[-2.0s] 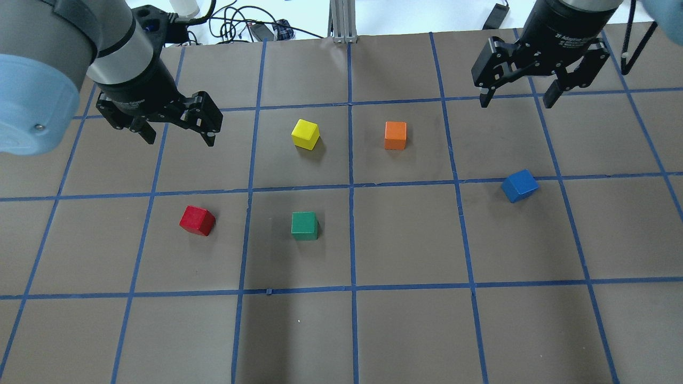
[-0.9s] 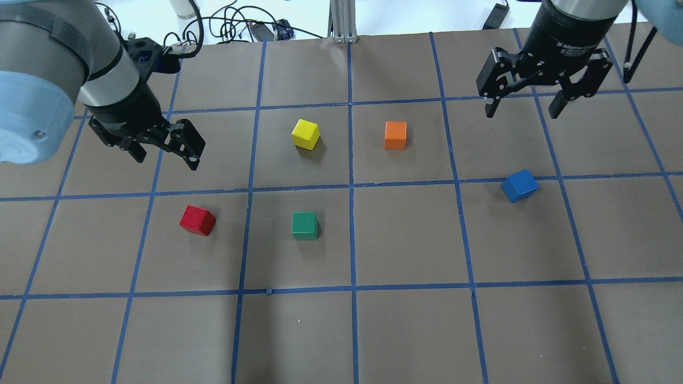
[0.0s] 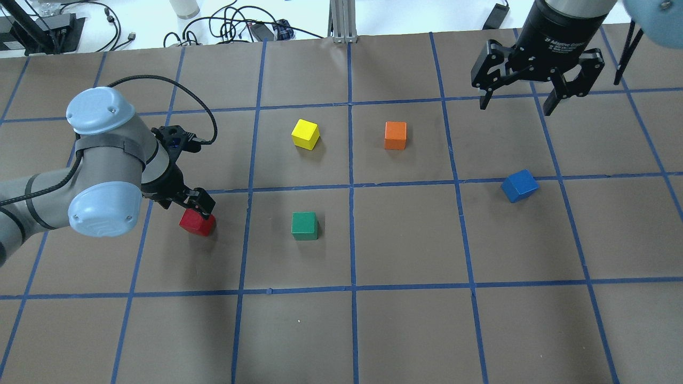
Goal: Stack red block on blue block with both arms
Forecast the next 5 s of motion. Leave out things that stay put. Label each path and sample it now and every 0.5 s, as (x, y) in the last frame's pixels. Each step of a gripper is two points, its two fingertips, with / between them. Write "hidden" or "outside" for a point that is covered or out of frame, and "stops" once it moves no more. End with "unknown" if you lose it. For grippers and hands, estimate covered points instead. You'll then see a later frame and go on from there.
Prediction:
red block: (197, 221) (196, 221) (196, 213) (236, 194) (306, 167) (346, 174) (354, 179) stops
robot's left gripper: (171, 208)/(207, 218) (179, 212)/(213, 222) (187, 211)/(207, 216) (214, 178)/(236, 180) (297, 148)/(320, 148) (335, 172)/(357, 172) (336, 177)/(367, 178) (302, 147)/(342, 147) (224, 124)/(270, 125) (166, 131)/(219, 133) (151, 128)/(205, 129)
robot's right gripper: (481, 108)/(539, 113) (471, 122)/(529, 125) (473, 120)/(531, 124) (474, 122)/(532, 127) (475, 121)/(533, 126) (476, 113)/(533, 118) (474, 110)/(531, 116) (472, 112)/(530, 118) (465, 114)/(522, 119) (426, 123)/(478, 122) (401, 122)/(448, 120)

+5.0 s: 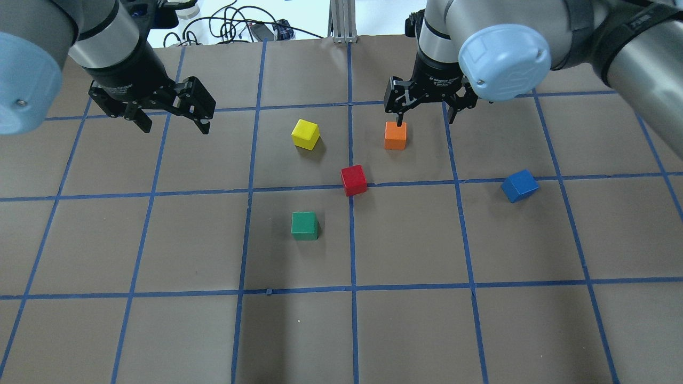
red block: (354, 179) (354, 179) (354, 179) (354, 179) (354, 179) (354, 179) (354, 177) (367, 157) (432, 127) (488, 127) (542, 130)
robot's left gripper: (151, 128)/(205, 129) (148, 135)/(203, 137) (153, 142)/(207, 145) stops
robot's right gripper: (402, 122)/(448, 120) (375, 126)/(417, 123) (349, 142)/(388, 137) (340, 162)/(378, 156) (340, 177)/(376, 171) (339, 181)/(376, 175) (343, 179)/(365, 176) (355, 159)/(378, 156) (419, 127)/(443, 124) (495, 110)/(521, 106) (529, 129)/(554, 126)

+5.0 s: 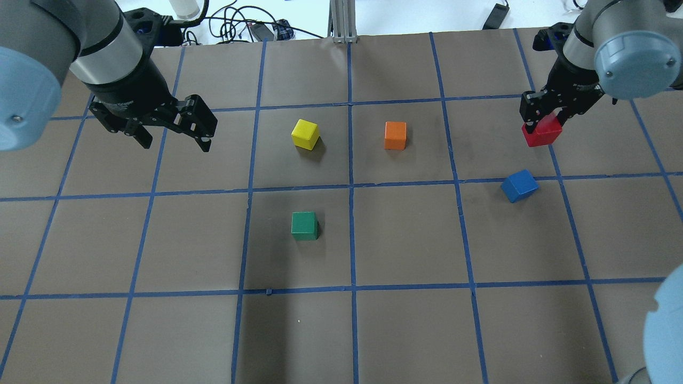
red block: (542, 130) (534, 143) (525, 156) (522, 165) (524, 166) (525, 167) stops
robot's right gripper: (529, 128)/(554, 125) (523, 151)/(547, 148) (513, 158)/(536, 154) (510, 166)/(533, 161) (513, 167)/(536, 162) (514, 169)/(537, 165) (513, 173)/(536, 168) (509, 171)/(548, 164) (525, 140)/(569, 134) (488, 100)/(537, 96) (445, 97)/(495, 96)

